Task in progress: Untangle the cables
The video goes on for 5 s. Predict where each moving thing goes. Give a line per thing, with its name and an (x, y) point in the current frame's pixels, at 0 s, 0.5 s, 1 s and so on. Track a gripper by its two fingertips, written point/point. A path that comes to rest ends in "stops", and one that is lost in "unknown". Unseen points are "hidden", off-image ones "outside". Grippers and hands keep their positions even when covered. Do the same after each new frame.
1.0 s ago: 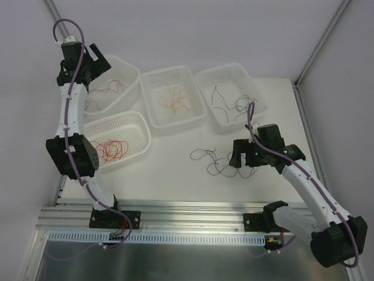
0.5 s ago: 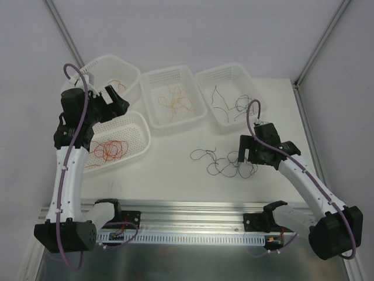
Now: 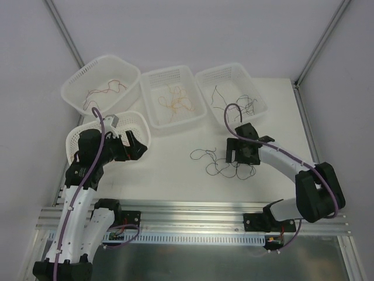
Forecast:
long black cable: (223, 164) (218, 164) (220, 164) (238, 126) (254, 91) (241, 98) (239, 103) (237, 106) (235, 105) stops
robot's right gripper: (229, 161)/(248, 163) (224, 159)/(234, 159) (234, 157)/(234, 157) (252, 94)/(252, 94) (270, 51)/(270, 51) (242, 64)/(254, 64) (237, 96)/(254, 93) (233, 125)/(242, 122) (231, 122)/(239, 120) (226, 121)/(232, 118) (223, 115)/(227, 113)

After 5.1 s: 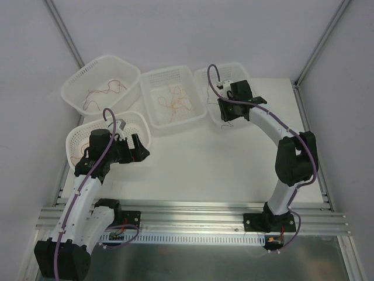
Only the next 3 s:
robot's left gripper: (131, 153)/(149, 152) (131, 153)/(149, 152) (131, 153)/(149, 152) (131, 153)/(149, 151) (127, 150)/(145, 149) (84, 157)/(108, 153) (73, 180)/(97, 170)
robot's right gripper: (222, 117)/(226, 116) (225, 118)/(225, 118) (232, 85)/(232, 85) (232, 92)/(250, 89) (265, 91)/(291, 92) (304, 138)/(333, 145) (297, 167)/(324, 173)

